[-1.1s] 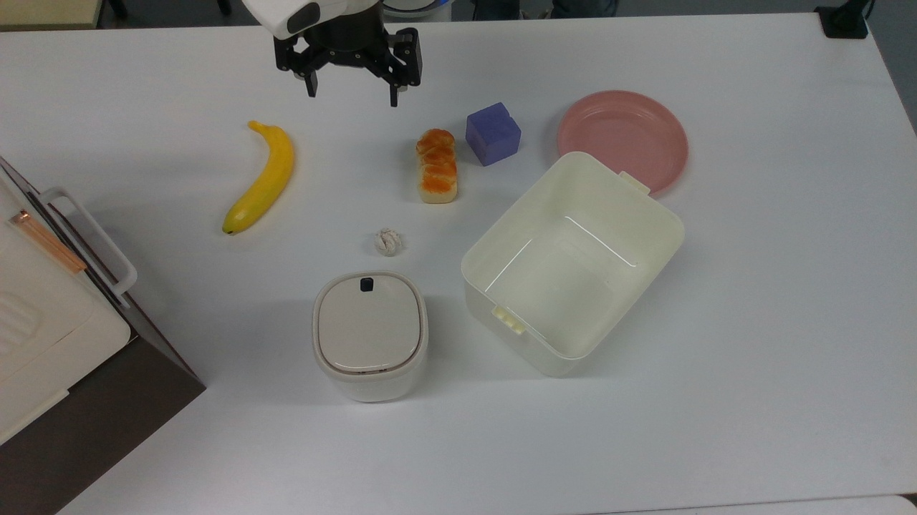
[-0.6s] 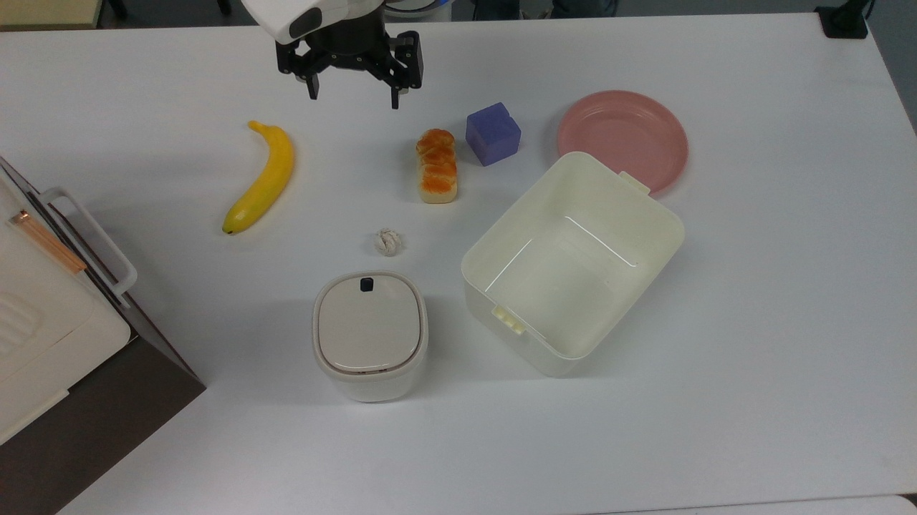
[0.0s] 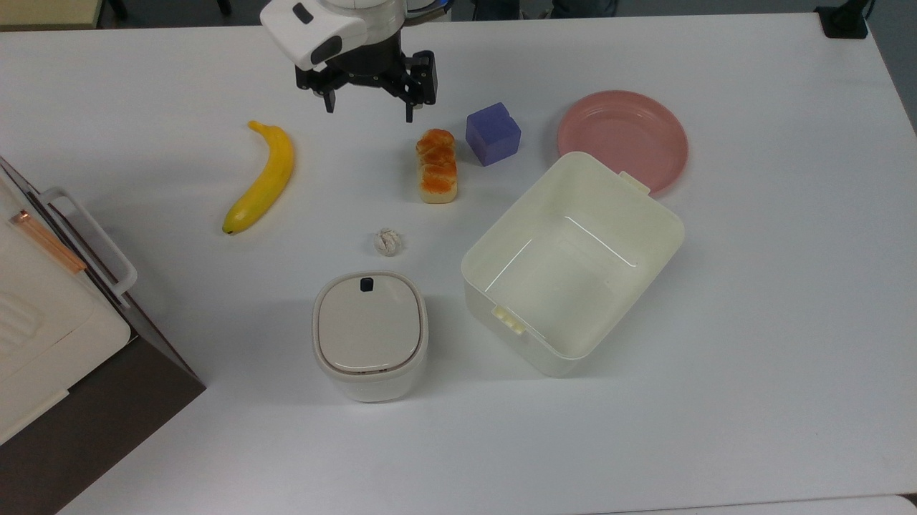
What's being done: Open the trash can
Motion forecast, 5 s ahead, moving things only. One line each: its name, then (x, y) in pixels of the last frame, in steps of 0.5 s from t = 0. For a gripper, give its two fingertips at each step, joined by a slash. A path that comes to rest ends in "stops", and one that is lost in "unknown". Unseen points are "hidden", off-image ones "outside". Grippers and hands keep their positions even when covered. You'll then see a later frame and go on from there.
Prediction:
gripper: (334, 110)/(407, 119) (336, 125)/(407, 133) (339, 130)/(403, 138) (349, 141)/(390, 144) (368, 170)/(379, 170) (370, 236)/(377, 237) (372, 281)/(379, 282) (372, 295)/(378, 296) (363, 212)/(374, 213) (337, 133)/(405, 141) (333, 121)/(408, 129)

